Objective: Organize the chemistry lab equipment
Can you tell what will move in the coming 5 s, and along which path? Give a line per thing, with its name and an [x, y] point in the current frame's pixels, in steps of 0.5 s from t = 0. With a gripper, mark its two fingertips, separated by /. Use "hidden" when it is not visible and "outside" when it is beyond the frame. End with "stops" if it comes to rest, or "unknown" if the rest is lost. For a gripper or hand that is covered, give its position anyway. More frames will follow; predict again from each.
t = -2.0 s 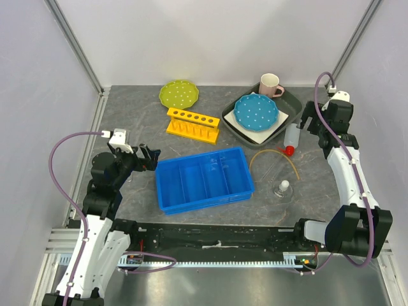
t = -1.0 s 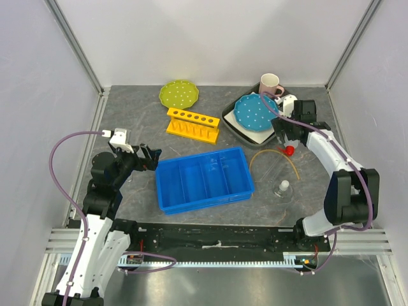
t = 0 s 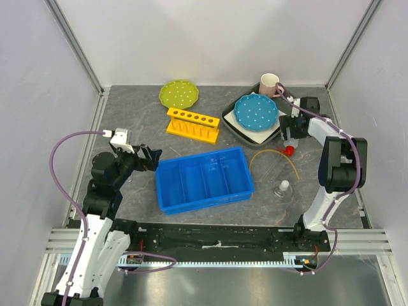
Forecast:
wash bottle with red cap: [291, 138] [293, 139] [294, 139] [296, 140] [299, 140] [302, 142] [274, 137] [262, 141] [260, 142] [253, 145] [217, 157]
robot's left gripper: [140, 146]/[160, 149] [140, 146]/[160, 149] [141, 146]/[160, 149] [141, 146]/[161, 150] [142, 146]/[161, 150] [163, 149]/[177, 154] [209, 156]/[220, 158] [245, 146]/[261, 144] [253, 145]/[268, 143] [251, 149]/[263, 147] [216, 161]/[228, 160]
robot's right gripper: [284, 139]/[303, 136] [286, 143]/[305, 141] [287, 142]/[306, 140] [290, 141]/[310, 138] [294, 139]/[307, 138] [299, 138]/[311, 139] [263, 134]/[271, 136] [253, 136]/[257, 137] [251, 136]/[255, 137] [248, 138]/[254, 139] [264, 138]/[272, 134]

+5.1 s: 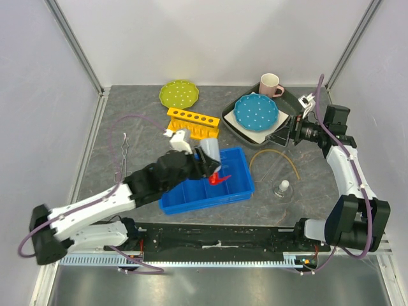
wash bottle with red cap: [211, 159] [177, 179] [171, 183] stops
robot's left gripper: [207, 163]/[218, 162] [168, 185]/[180, 183] [163, 189]/[180, 186] [161, 175]/[181, 176] [161, 158]/[181, 166] [155, 156]/[176, 163] [138, 153]/[160, 154] [139, 149]/[159, 147] [135, 149]/[153, 145] [138, 135]/[155, 132] [141, 134]/[155, 131]
robot's right gripper: [266, 137]/[274, 133] [266, 141]/[275, 136] [266, 143]/[275, 138] [268, 146]/[277, 139] [274, 156]/[284, 142] [261, 163]/[269, 148] [260, 161]/[269, 147] [258, 161]/[268, 146] [257, 161]/[266, 146] stops

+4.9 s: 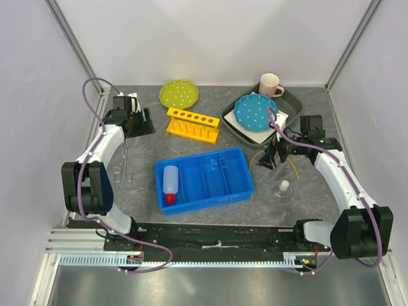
robot's left gripper: [139, 134]/[154, 131] [145, 137]/[157, 135] [139, 149]/[157, 150] stops
robot's right gripper: [256, 162]/[265, 148] [256, 163]/[265, 149] [264, 163]/[276, 150] [274, 151]/[292, 150] [277, 148]/[293, 154] [278, 150]/[293, 153] [271, 149]/[286, 140] [283, 160]/[294, 141] [284, 190]/[290, 170] [277, 196]/[282, 176] [276, 198]/[281, 178]

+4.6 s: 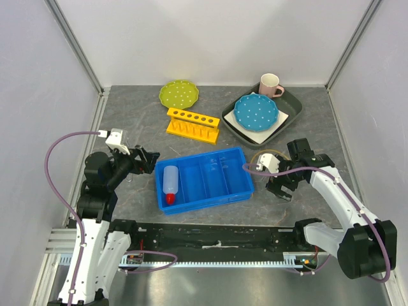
glass flask with white stopper: [283, 190] [283, 190] [283, 190] [272, 190] [243, 187] [214, 185] [194, 183] stops
robot's left gripper: [140, 149]/[158, 152] [141, 149]/[158, 152] [141, 149]/[158, 152] [141, 149]/[158, 152] [141, 149]/[158, 152] [139, 149]/[157, 152] [127, 150]/[146, 149] [118, 152]/[139, 149] [117, 153]/[138, 150] [120, 153]/[141, 150] [137, 156]/[155, 154]
robot's right gripper: [277, 196]/[282, 177] [277, 198]/[282, 179] [277, 199]/[282, 182] [278, 200]/[283, 182] [276, 188]/[282, 171] [233, 177]/[231, 157] [194, 190]/[188, 172] [195, 191]/[189, 173] [193, 189]/[187, 169] [200, 174]/[195, 150] [243, 160]/[250, 139]

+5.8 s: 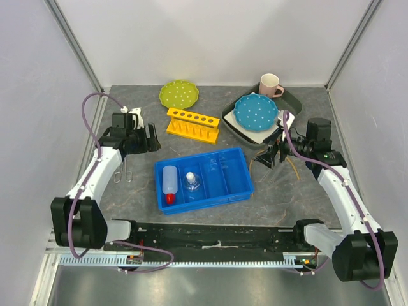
robot's left gripper: [142, 149]/[159, 146] [145, 140]/[161, 139] [147, 135]/[160, 135] [150, 136]/[161, 137] [151, 135]/[162, 136] [152, 135]/[161, 136] [153, 134]/[161, 135] [156, 134]/[161, 135] [157, 134]/[160, 135] [153, 134]/[162, 135] [146, 127]/[160, 128]
robot's right gripper: [253, 157]/[263, 141] [256, 155]/[266, 140] [260, 154]/[270, 140] [261, 155]/[270, 142] [262, 156]/[271, 143] [262, 157]/[271, 144] [262, 157]/[272, 144] [263, 156]/[272, 144] [263, 157]/[272, 144] [263, 156]/[273, 144] [265, 156]/[275, 143]

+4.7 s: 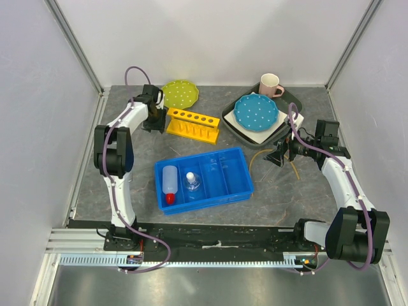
robot's left gripper: [151, 131]/[162, 132] [142, 131]/[158, 131] [133, 145]/[153, 143] [133, 153]/[153, 151] [118, 159]/[136, 152] [118, 137]/[129, 133] [118, 133]/[127, 130] [121, 137]/[128, 135] [124, 136]/[125, 136] [119, 136]/[120, 136] [113, 133]/[113, 133]
robot's right gripper: [264, 156]/[273, 143] [267, 156]/[277, 143] [273, 156]/[284, 141] [271, 163]/[280, 148] [267, 164]/[276, 150] [264, 164]/[274, 149] [264, 164]/[273, 150] [264, 165]/[273, 151] [263, 166]/[272, 152] [263, 166]/[272, 153] [260, 167]/[265, 151]

